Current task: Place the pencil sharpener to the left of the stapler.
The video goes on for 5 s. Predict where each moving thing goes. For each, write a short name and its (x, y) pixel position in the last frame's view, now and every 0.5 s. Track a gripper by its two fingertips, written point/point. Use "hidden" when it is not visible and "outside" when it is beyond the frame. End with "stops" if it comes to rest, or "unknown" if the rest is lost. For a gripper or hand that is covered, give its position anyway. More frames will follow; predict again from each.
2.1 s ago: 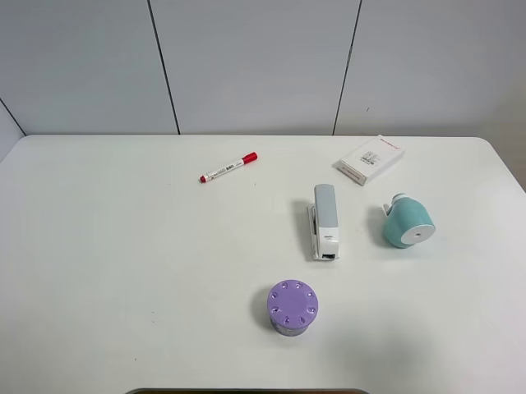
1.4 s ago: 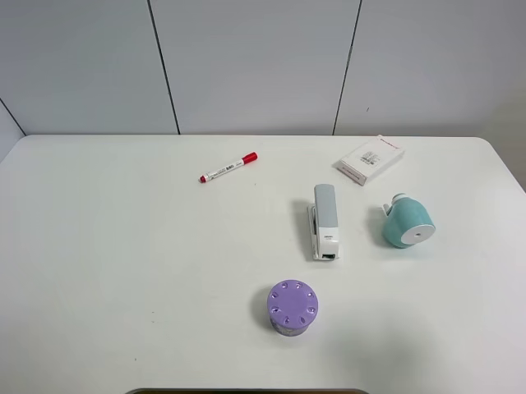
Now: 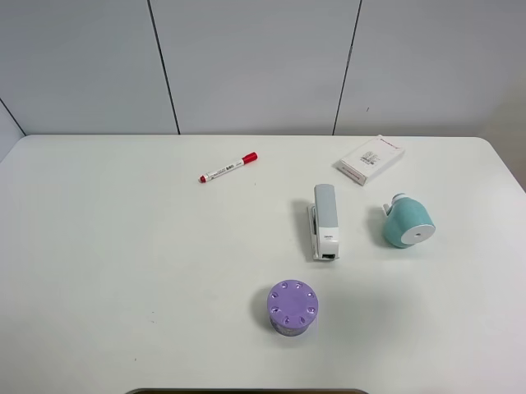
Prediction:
teal pencil sharpener: (408, 222) (408, 222) (408, 222) (408, 222) (408, 222) (408, 222) (408, 222) (407, 222) (407, 222) (407, 222) (405, 209)
black robot gripper: outside outside (436, 177)/(504, 172) (407, 203)/(464, 197) (395, 214)/(449, 207) (388, 223)/(437, 215) (381, 234)/(429, 223) (383, 238)/(429, 225) (384, 240)/(429, 227) (384, 241)/(429, 227) (381, 228)/(427, 213)

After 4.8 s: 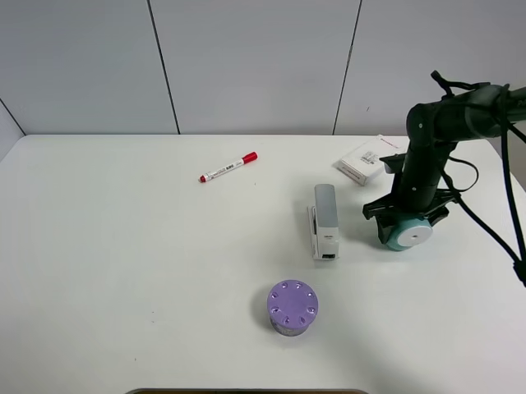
teal pencil sharpener: (407, 223) (400, 178) (392, 134) (341, 131) (279, 169) (256, 209) (254, 218) (252, 222) stops
black robot gripper: (384, 242)/(429, 227) (374, 197)/(422, 183) (364, 151)/(415, 138) (313, 149)/(363, 133) (254, 189)/(299, 169) (235, 232)/(274, 208) (236, 241)/(272, 218) (237, 245)/(271, 222) (234, 246)/(270, 224) (233, 245)/(270, 223) (231, 228)/(271, 207)

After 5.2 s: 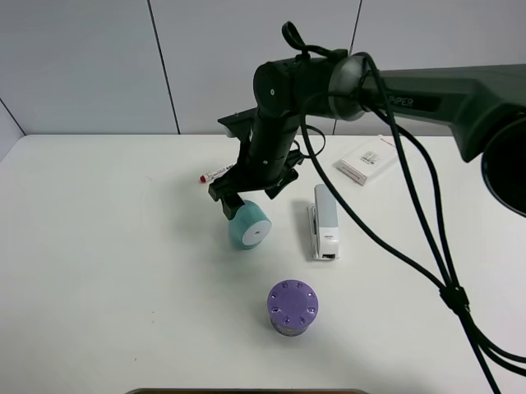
black robot gripper: (230, 219)/(271, 199) (239, 181)/(287, 158) (269, 135)/(325, 111) outside outside outside outside outside outside outside outside

